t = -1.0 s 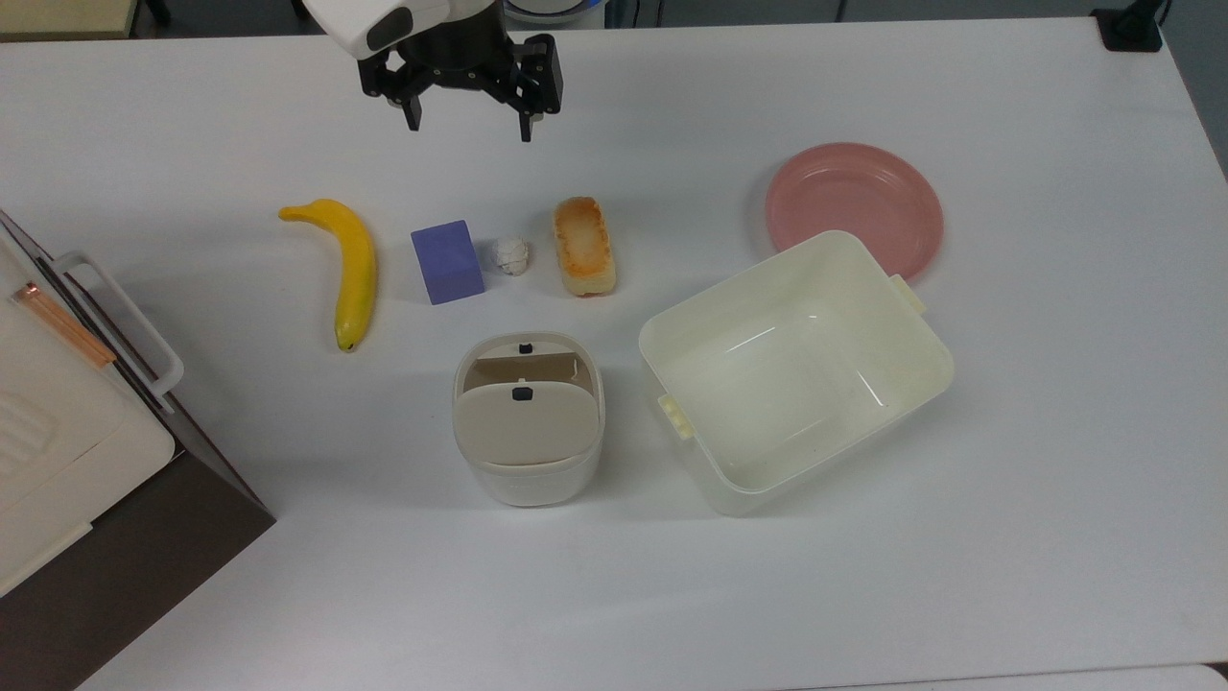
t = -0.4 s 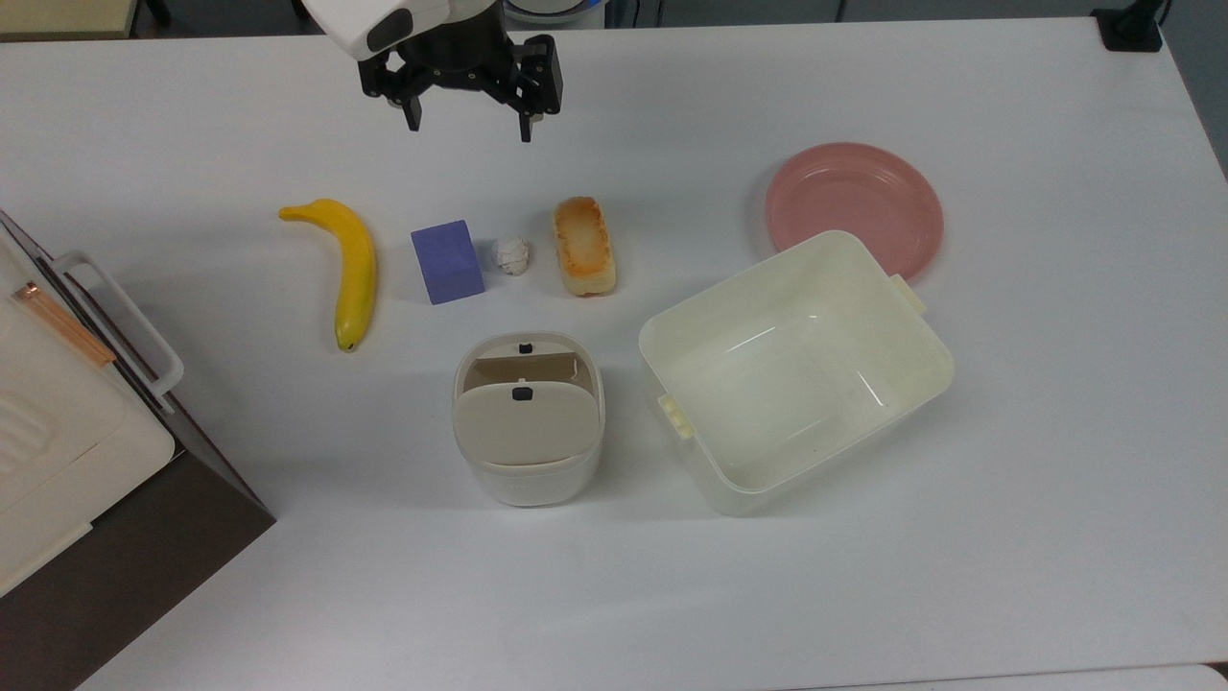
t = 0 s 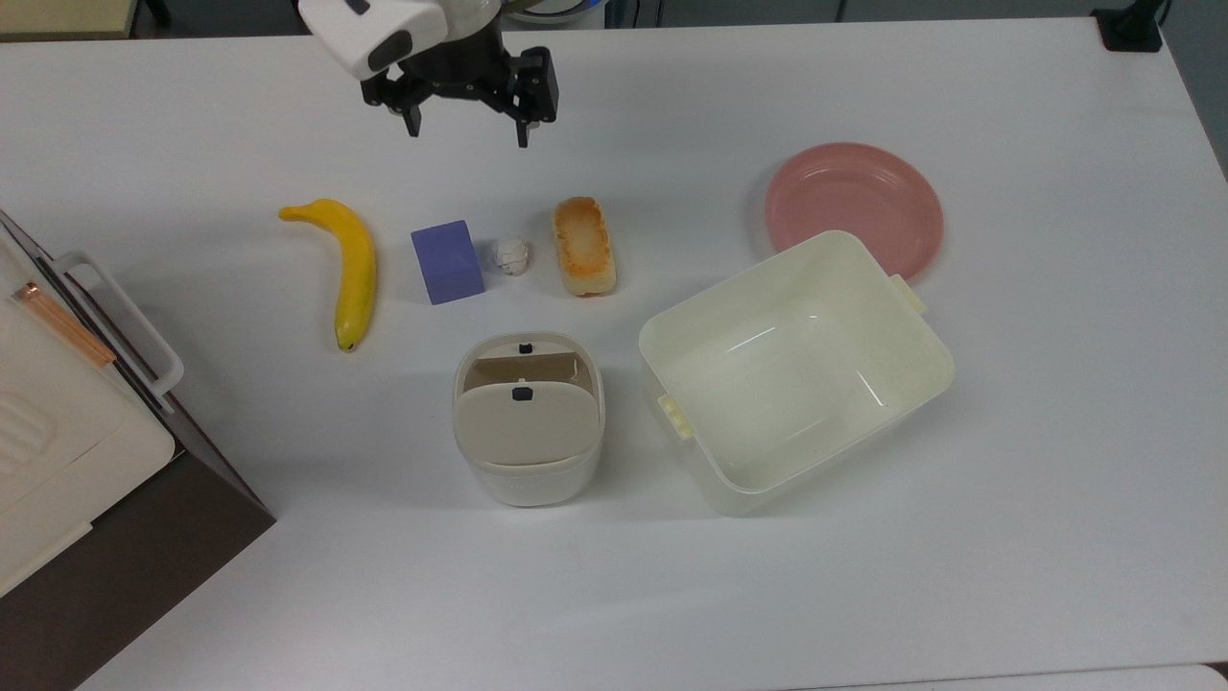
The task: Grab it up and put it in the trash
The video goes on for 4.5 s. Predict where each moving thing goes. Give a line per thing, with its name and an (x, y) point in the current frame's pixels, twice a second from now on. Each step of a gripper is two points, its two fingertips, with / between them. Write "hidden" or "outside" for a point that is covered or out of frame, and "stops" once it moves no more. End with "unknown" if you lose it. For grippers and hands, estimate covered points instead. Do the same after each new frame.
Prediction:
white crumpled paper ball: (510, 255) (510, 255) (510, 255) (510, 255) (507, 257) (510, 257) (521, 257) (526, 322) hidden hidden
gripper: (420, 129)/(519, 138) (411, 183)/(499, 189) (474, 207)/(555, 207) (481, 231)/(551, 229) (459, 245)/(522, 246) (497, 252)/(521, 252) (514, 264)/(529, 264) (513, 334)/(544, 340) (476, 334)/(572, 362) (448, 175)/(548, 192)

